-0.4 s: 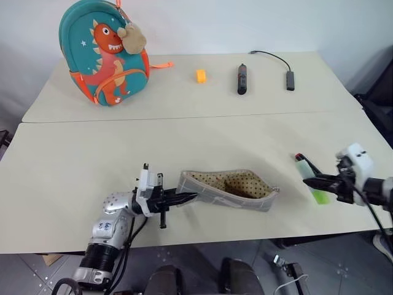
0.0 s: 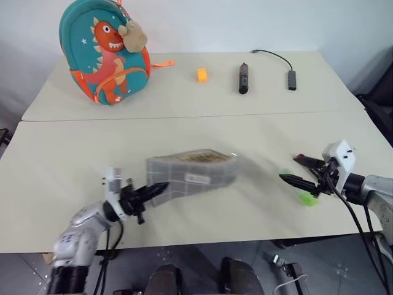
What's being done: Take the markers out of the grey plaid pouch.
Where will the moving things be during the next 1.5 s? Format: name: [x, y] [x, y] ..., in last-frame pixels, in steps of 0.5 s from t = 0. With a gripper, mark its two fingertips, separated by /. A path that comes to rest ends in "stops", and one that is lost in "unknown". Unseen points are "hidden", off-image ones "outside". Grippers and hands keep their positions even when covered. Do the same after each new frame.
grey plaid pouch: [191, 176] [126, 172] [111, 173] [107, 174]
left gripper: [169, 183]/[166, 183] [111, 183]/[109, 184] [82, 184]/[80, 184] [74, 208]/[52, 184]
right gripper: [279, 175]/[294, 159] [257, 201]/[262, 168] [256, 199]/[262, 167] [268, 202]/[270, 168]

